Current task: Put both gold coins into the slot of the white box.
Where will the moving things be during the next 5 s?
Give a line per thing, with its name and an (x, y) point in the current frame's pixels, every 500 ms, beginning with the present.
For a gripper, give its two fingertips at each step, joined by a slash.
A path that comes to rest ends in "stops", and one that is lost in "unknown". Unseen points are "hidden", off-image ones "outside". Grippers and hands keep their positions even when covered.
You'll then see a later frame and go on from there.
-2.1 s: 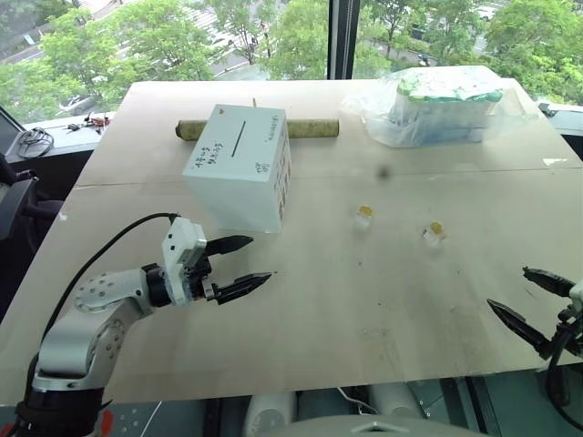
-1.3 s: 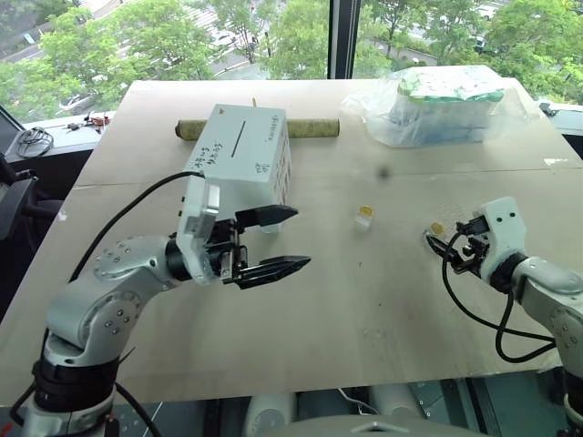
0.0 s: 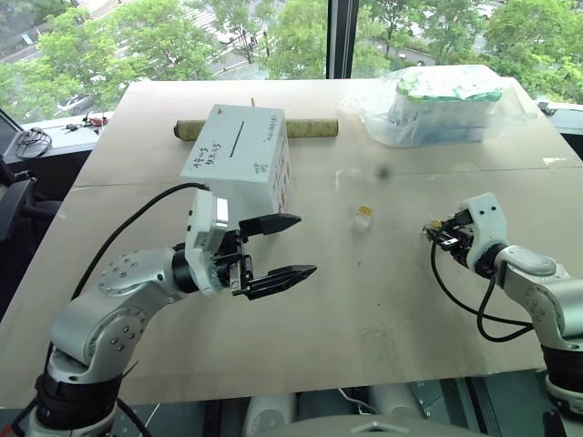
gold coin: (436, 226) (435, 227) (436, 225) (439, 222) (426, 212) (353, 211) (341, 217) stops
left gripper: (317, 267)/(302, 219) (319, 267)/(303, 219) (320, 269)/(303, 221) (321, 271)/(303, 222) (324, 254)/(306, 213) (341, 215)/(330, 193) (349, 213)/(340, 195) (343, 207)/(340, 200) (342, 221)/(336, 208) (343, 222)/(338, 215) (339, 218)/(336, 215)
right gripper: (426, 231)/(441, 224) (421, 234)/(444, 225) (427, 230)/(444, 223) (435, 226)/(443, 221) (424, 215)/(429, 210) (353, 215)/(357, 206) (341, 223)/(346, 211) (341, 220)/(346, 210) (342, 221)/(348, 210) (342, 223)/(348, 212) (343, 227)/(349, 211)

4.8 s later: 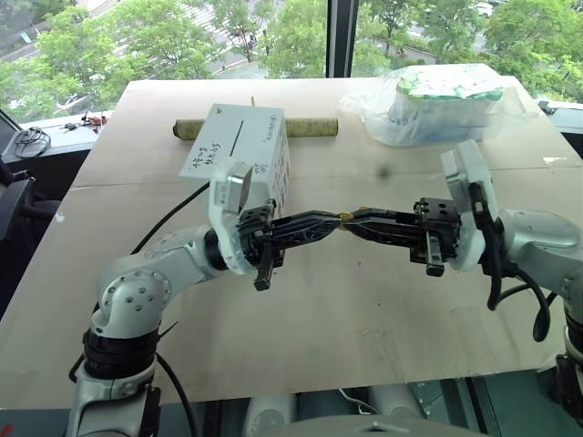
gold coin: (345, 221) (338, 217) (273, 123) (246, 121) (239, 139) (240, 147) hidden hidden hidden hidden hidden
left gripper: (342, 219)/(339, 216) (334, 216)/(332, 212) (272, 125)/(269, 122) (249, 117)/(245, 115) (241, 132)/(237, 130) (242, 139)/(233, 136) (244, 139)/(227, 136) (296, 146)/(273, 134) (300, 240)/(289, 212) (297, 270)/(288, 237) (296, 277)/(287, 243)
right gripper: (343, 224)/(351, 213) (341, 232)/(344, 208) (363, 228)/(379, 192) (403, 198)/(422, 153) (426, 183)/(443, 134) (432, 186)/(446, 135) (433, 194)/(446, 144) (409, 204)/(427, 165) (374, 215)/(395, 194) (365, 212)/(376, 201) (361, 212)/(369, 202)

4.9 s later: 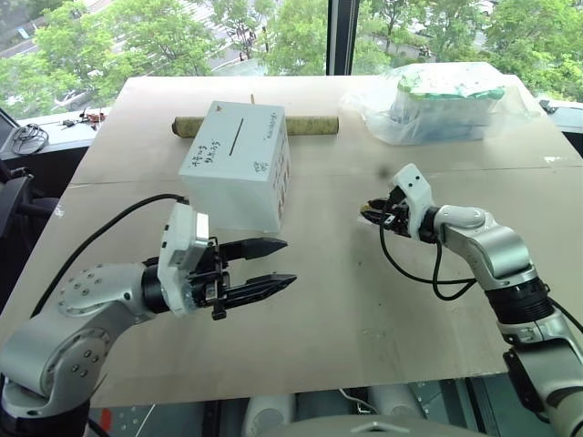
gold coin: (366, 208) (364, 207) (363, 179) (329, 190) (326, 190) (326, 190) (320, 179) (314, 168) (251, 113) hidden hidden
left gripper: (297, 277)/(288, 243) (294, 279)/(285, 245) (302, 224)/(289, 205) (336, 186)/(326, 172) (332, 178)/(330, 172) (332, 177)/(330, 172) (325, 165)/(322, 162) (317, 154)/(313, 151) (253, 100)/(248, 97) (232, 103)/(227, 100) (239, 117)/(233, 114)
right gripper: (361, 213)/(369, 202) (363, 208)/(367, 203) (362, 181)/(366, 177) (329, 196)/(332, 183) (325, 191)/(332, 181) (325, 190)/(332, 180) (328, 193)/(338, 173) (332, 197)/(344, 165) (389, 221)/(402, 167) (427, 182)/(448, 126) (439, 170)/(461, 114)

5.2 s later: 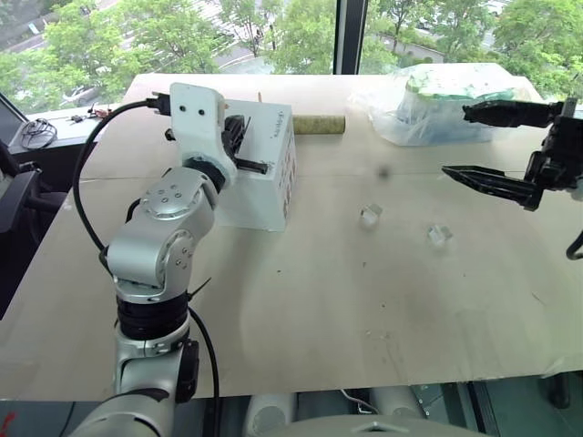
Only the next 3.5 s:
left gripper: (243, 122)/(238, 119) (242, 122)/(237, 119) (241, 122)/(236, 119) (234, 133)/(229, 130) (240, 139)/(234, 137) (257, 135)/(235, 130) (280, 130)/(239, 123) (321, 237)/(297, 210)
right gripper: (442, 168)/(463, 113) (440, 173)/(460, 118) (437, 177)/(457, 123) (434, 179)/(450, 124) (435, 182)/(450, 127) (435, 184)/(451, 130) (435, 186)/(453, 133) (464, 265)/(493, 233)

